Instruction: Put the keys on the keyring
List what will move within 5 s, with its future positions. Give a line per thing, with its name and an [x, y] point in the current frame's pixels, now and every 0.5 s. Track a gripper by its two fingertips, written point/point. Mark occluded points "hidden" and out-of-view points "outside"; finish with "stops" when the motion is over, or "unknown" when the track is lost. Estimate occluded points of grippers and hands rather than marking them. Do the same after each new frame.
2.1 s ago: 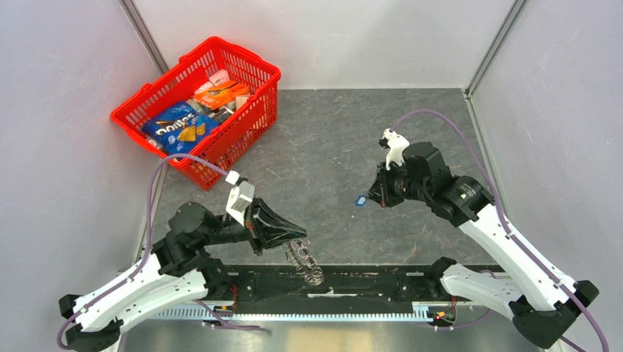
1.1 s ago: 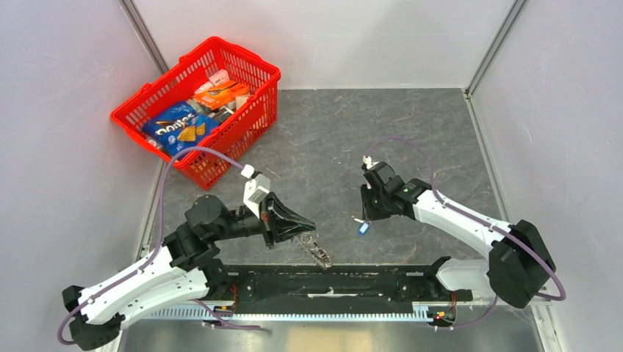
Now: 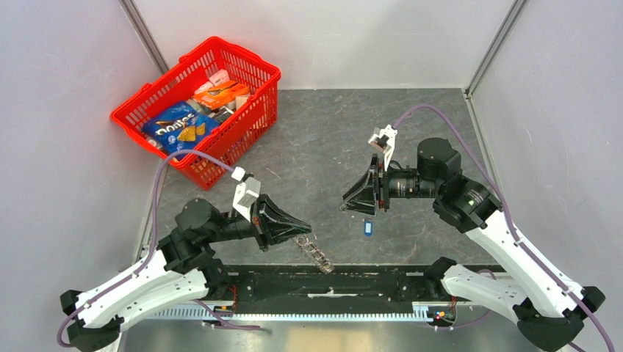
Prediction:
metal disc with keyrings: [313, 253] [316, 249] [316, 240] [317, 243] [316, 242] [315, 240] [314, 238] [317, 240] [319, 236] [317, 235] [315, 231]
robot's left gripper: [311, 227]/[311, 227] [315, 222]/[315, 222] [318, 215]/[318, 215] [318, 212]/[318, 212] [316, 210]/[316, 210] [315, 210]/[315, 210] [314, 210]/[314, 210] [298, 205]/[298, 213] [305, 210]/[305, 218] stops
robot's right gripper: [340, 205]/[343, 197] [332, 220]/[330, 208] [321, 232]/[320, 218] [316, 226]/[315, 213] [313, 221]/[312, 212] [310, 217]/[310, 217] [311, 218]/[311, 218] [319, 221]/[319, 221] [320, 219]/[320, 219] [320, 214]/[320, 214] [316, 213]/[316, 213]

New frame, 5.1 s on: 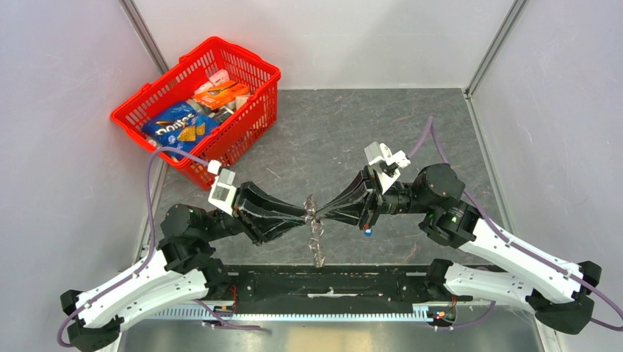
metal disc with keyrings: [314, 230] [318, 241] [317, 242] [317, 245] [312, 247] [314, 246] [313, 249] stops
key with black tag: hidden [299, 236] [326, 246] [296, 235] [291, 235] [295, 233] [294, 235] [288, 239] stops
robot's left gripper: [307, 211]/[306, 218] [307, 214]/[307, 219] [309, 217]/[309, 217] [307, 220]/[307, 220] [304, 218]/[304, 218] [302, 218]/[302, 218] [299, 221]/[299, 221] [295, 225]/[295, 225] [297, 224]/[297, 224] [296, 220]/[296, 220] [297, 219]/[297, 219]
robot's right gripper: [315, 213]/[315, 213] [311, 217]/[311, 217] [311, 219]/[311, 219] [327, 225]/[324, 212] [319, 223]/[317, 210] [324, 226]/[321, 213] [317, 228]/[314, 216] [319, 233]/[315, 223] [314, 236]/[311, 229] [319, 241]/[316, 236] [319, 241]/[316, 236]

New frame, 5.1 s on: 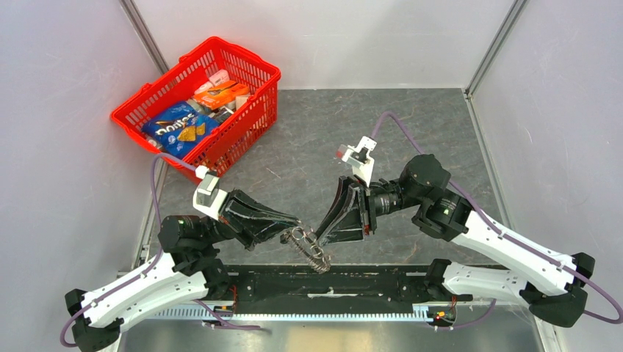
metal disc with keyrings: [308, 248] [308, 248] [310, 249] [320, 252] [335, 268] [346, 289] stops
key with black tag: [285, 237] [285, 236] [290, 242] hidden hidden [340, 280] stops
robot's left gripper: [297, 219]/[297, 219] [298, 219]/[298, 219] [298, 220]/[298, 220] [297, 215]/[297, 215] [287, 190]/[286, 214] [294, 191]/[293, 213] [297, 197]/[301, 216] [305, 210]/[313, 225] [316, 240]/[322, 250] [306, 258]/[313, 261] [303, 259]/[310, 260]
robot's right gripper: [318, 240]/[314, 235] [312, 237]/[310, 233] [312, 234]/[312, 234] [326, 227]/[326, 227] [328, 221]/[328, 221] [326, 208]/[326, 208] [337, 229]/[344, 222] [353, 266]/[362, 260] [362, 286]/[368, 281] [365, 273]/[377, 269] [354, 270]/[366, 270]

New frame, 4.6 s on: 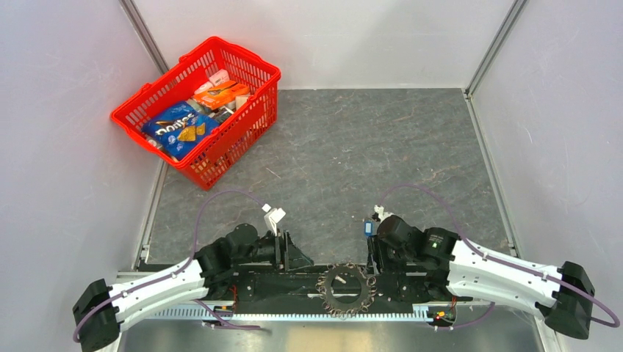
metal disc with keyrings: [346, 289] [340, 290] [337, 289] [337, 289] [337, 289] [332, 290] [322, 284] [320, 254] [319, 232] stops
key with black tag: [340, 280] [338, 279] [337, 278] [337, 277] [337, 277] [330, 280] [320, 280] [308, 241] [300, 210] stops
robot's left gripper: [305, 259]/[313, 262] [302, 258]/[309, 260] [299, 258]/[307, 259] [299, 253]/[305, 256] [298, 256]/[306, 258] [297, 260]/[306, 261] [298, 260]/[307, 261] [298, 257]/[305, 259] [296, 255]/[303, 257] [295, 253]/[305, 254] [296, 245]/[308, 246]
robot's right gripper: [366, 273]/[379, 271] [351, 271]/[363, 270] [350, 257]/[350, 257] [337, 241]/[348, 238] [352, 269]/[367, 268] [339, 272]/[353, 271] [339, 268]/[339, 268] [329, 219]/[329, 219] [336, 220]/[344, 219] [337, 205]/[352, 202] [343, 221]/[357, 218]

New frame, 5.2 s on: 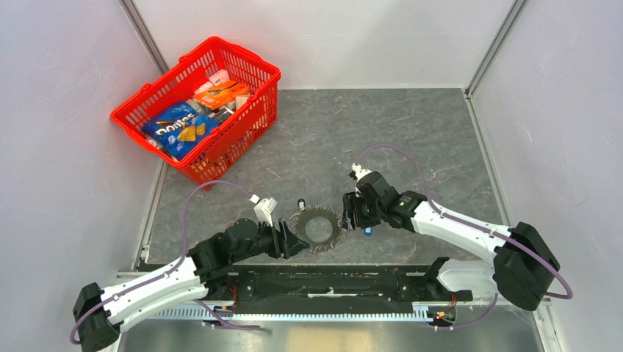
metal disc with keyrings: [318, 229] [318, 229] [318, 229] [318, 229] [318, 229] [318, 229] [318, 229] [319, 229] [325, 226] [343, 224] [328, 214]
key with black tag: [301, 206] [301, 206] [301, 206] [301, 206] [301, 206] [301, 206] [301, 206] [301, 206] [301, 208] hidden [351, 223]
robot's left gripper: [296, 242]/[308, 244] [298, 240]/[310, 242] [299, 236]/[310, 239] [299, 237]/[310, 239] [299, 237]/[310, 240] [298, 238]/[309, 240] [298, 238]/[309, 241] [298, 238]/[309, 240] [299, 235]/[309, 238] [303, 218]/[310, 224] [302, 207]/[306, 218]
robot's right gripper: [342, 226]/[356, 223] [335, 236]/[344, 232] [336, 241]/[346, 237] [337, 241]/[344, 239] [336, 240]/[342, 238] [337, 241]/[340, 240] [337, 243]/[340, 242] [339, 241]/[339, 241] [343, 227]/[343, 227] [336, 209]/[336, 209] [326, 192]/[326, 192]

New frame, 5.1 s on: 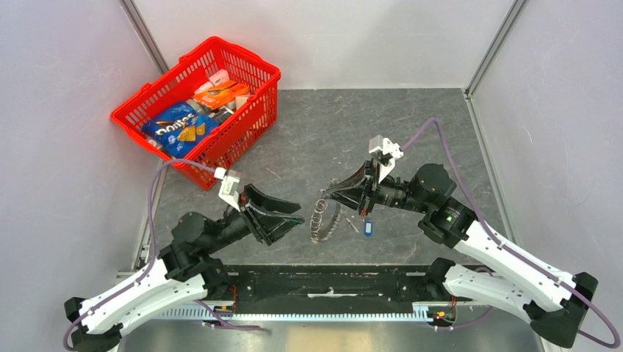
metal disc with keyrings: [326, 213] [316, 217] [326, 216] [326, 214] [325, 211] [323, 213] [321, 215] [325, 215] [321, 218] [319, 219] [315, 220]
key with black tag: [351, 223] hidden hidden hidden hidden hidden [300, 222] [314, 223] stops
robot's left gripper: [301, 205]/[304, 217] [300, 197]/[300, 212] [310, 195]/[308, 209] [314, 194]/[312, 206] [315, 194]/[313, 204] [315, 194]/[314, 200] [317, 196]/[317, 196] [317, 197]/[317, 197] [317, 199]/[317, 199] [316, 200]/[316, 200] [310, 201]/[310, 201]
robot's right gripper: [323, 192]/[323, 192] [325, 200]/[325, 200] [326, 192]/[326, 192] [323, 190]/[323, 190] [320, 190]/[320, 190] [319, 191]/[319, 191] [319, 193]/[319, 193] [320, 195]/[320, 195] [321, 197]/[321, 195] [327, 202]/[323, 191] [356, 191]/[361, 182]

